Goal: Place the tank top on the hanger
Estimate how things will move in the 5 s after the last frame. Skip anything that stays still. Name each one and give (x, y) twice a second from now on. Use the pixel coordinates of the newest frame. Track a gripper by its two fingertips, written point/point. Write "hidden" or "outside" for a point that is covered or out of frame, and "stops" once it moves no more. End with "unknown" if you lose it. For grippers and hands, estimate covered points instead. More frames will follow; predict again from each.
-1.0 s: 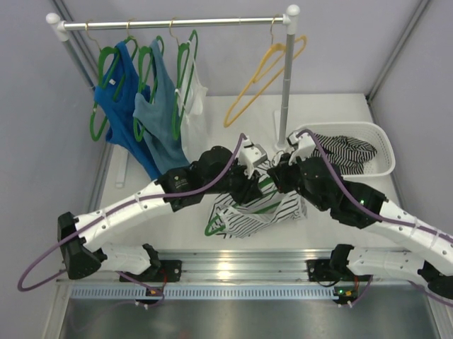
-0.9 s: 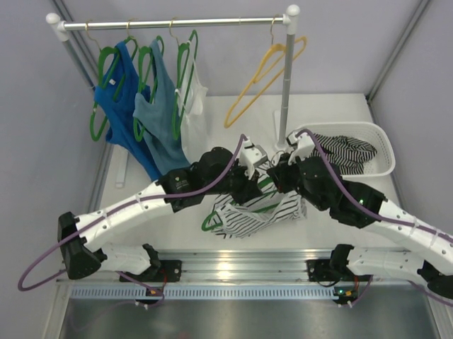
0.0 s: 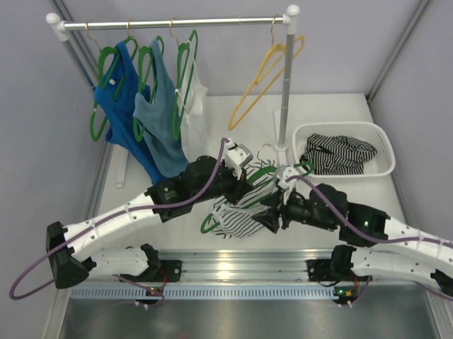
black-and-white striped tank top: (253, 200) (252, 199) (252, 198) (249, 197) (243, 198) (231, 209) (225, 210) (223, 198) (222, 170) (221, 137) (222, 132)
green hanger: (258, 190) (259, 189) (259, 187) (257, 182) (248, 177) (228, 186) (210, 184) (203, 162) (209, 122) (212, 89) (211, 83)
robot's left gripper: (253, 186)/(253, 186) (255, 186)/(255, 186) (256, 183)/(256, 183) (248, 175)/(248, 175) (240, 172)/(240, 172) (215, 182)/(216, 182) (196, 186)/(197, 186) (204, 152)/(204, 152) (203, 108)/(204, 108) (204, 83)/(205, 83) (204, 73)/(204, 73)
robot's right gripper: (252, 215)/(259, 202) (242, 215)/(252, 201) (249, 210)/(250, 209) (252, 218)/(253, 217) (253, 215)/(259, 205) (273, 178)/(292, 166) (276, 156)/(296, 151) (274, 161)/(294, 155) (280, 160)/(300, 154) stops

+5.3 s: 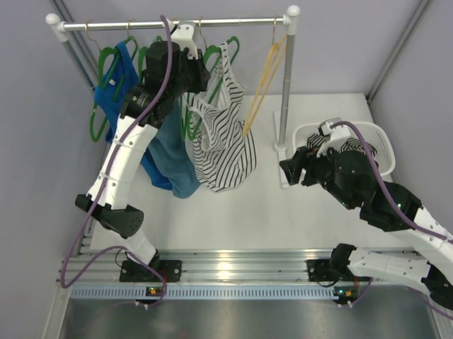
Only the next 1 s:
robot's left gripper: (203, 74)/(208, 74) (190, 80)/(203, 82) (182, 150)/(193, 152)
robot's right gripper: (281, 161)/(301, 156) (276, 167)/(303, 159) (279, 179)/(306, 171)

